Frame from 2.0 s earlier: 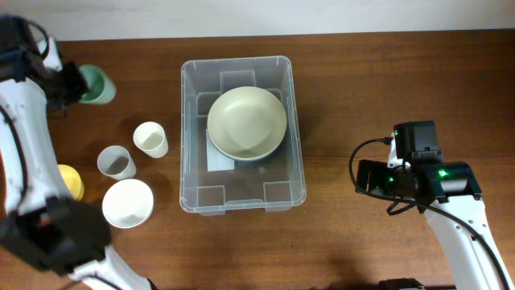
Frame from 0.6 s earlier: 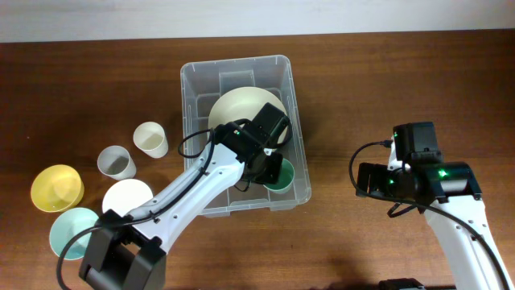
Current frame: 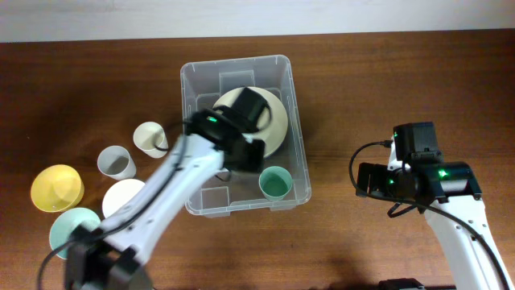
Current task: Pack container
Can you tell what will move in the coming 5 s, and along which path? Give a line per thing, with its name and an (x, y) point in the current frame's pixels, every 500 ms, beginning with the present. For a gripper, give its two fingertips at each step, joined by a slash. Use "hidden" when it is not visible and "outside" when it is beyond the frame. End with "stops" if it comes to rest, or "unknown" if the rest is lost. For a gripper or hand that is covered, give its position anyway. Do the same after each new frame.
grey cup: (117, 163) (112, 154) (107, 146) (102, 138) (199, 125) (273, 165) (274, 180) stops
cream cup: (150, 139) (150, 139) (150, 139) (150, 139) (150, 139) (150, 139) (150, 139) (150, 139) (162, 141) (218, 148) (274, 155)
robot's left gripper: (235, 163)/(259, 164) (68, 163)/(99, 142) (97, 175)/(113, 164) (87, 147)/(87, 147) (206, 123)/(206, 123) (261, 160)/(262, 161) (235, 155)/(258, 157) (100, 133)/(130, 118) (136, 152)/(146, 147) (156, 114)/(156, 114) (260, 156)/(261, 156)

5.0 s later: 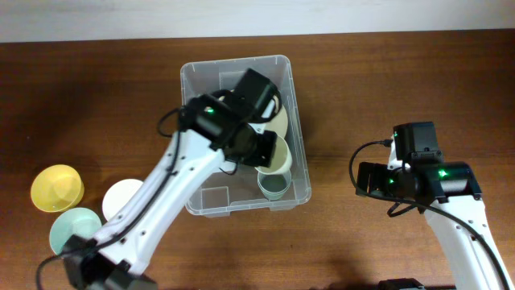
cream cup: (274, 155) (276, 168) (270, 169) (274, 177) stops
small white bowl: (128, 203) (128, 203) (128, 203) (128, 203) (128, 203) (127, 196) (169, 186) (221, 176) (222, 186) stops
robot's left gripper: (260, 156)/(261, 156) (266, 171)/(267, 171) (244, 165)/(264, 168) (157, 143)/(187, 136) (134, 196)/(159, 181) (148, 199)/(148, 199) (197, 137)/(197, 137) (245, 174)/(245, 174) (228, 187)/(253, 188) (103, 178)/(140, 157) (83, 231)/(109, 204)

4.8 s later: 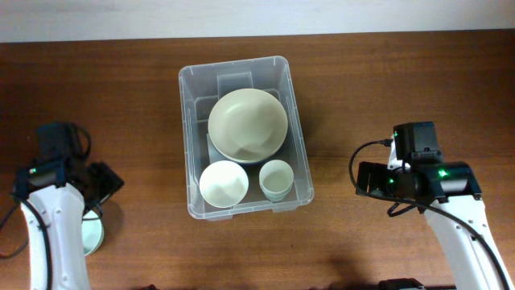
small mint green bowl: (76, 233) hidden hidden hidden (221, 181) stops
small yellow bowl: hidden hidden hidden (57, 188) (57, 188) hidden (57, 188) (67, 187) (121, 154) (191, 153) (221, 177)
robot's left gripper: (81, 217)/(110, 190) (103, 227)/(113, 216) (122, 188)/(122, 188) (221, 156)/(221, 156) (238, 186)/(250, 186) (147, 142)/(183, 132) (64, 183)/(90, 161) (91, 188)/(91, 188) (135, 133)/(135, 133) (232, 155)/(232, 155) (238, 178)/(253, 179)

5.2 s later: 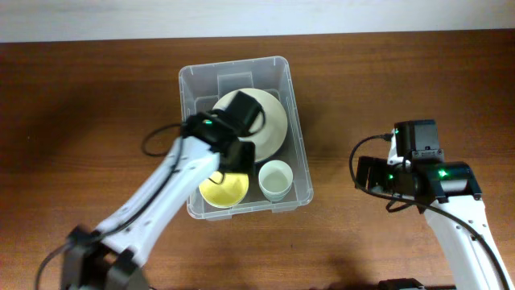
robot's left gripper: (218, 162)/(245, 163) (106, 113)/(147, 95) (77, 124)/(122, 106) (78, 197)/(130, 181) (97, 234)/(146, 218) (97, 235)/(146, 219) (98, 235)/(146, 219) (97, 235)/(146, 219) (97, 235)/(146, 219) (114, 208)/(160, 200) (130, 182)/(176, 185)
robot's right gripper: (358, 173)/(400, 179) (351, 106)/(393, 106) (363, 93)/(407, 93) (376, 162)/(423, 164) (370, 180)/(416, 183) (377, 175)/(424, 177) (383, 166)/(430, 169) (372, 174)/(415, 177) stops

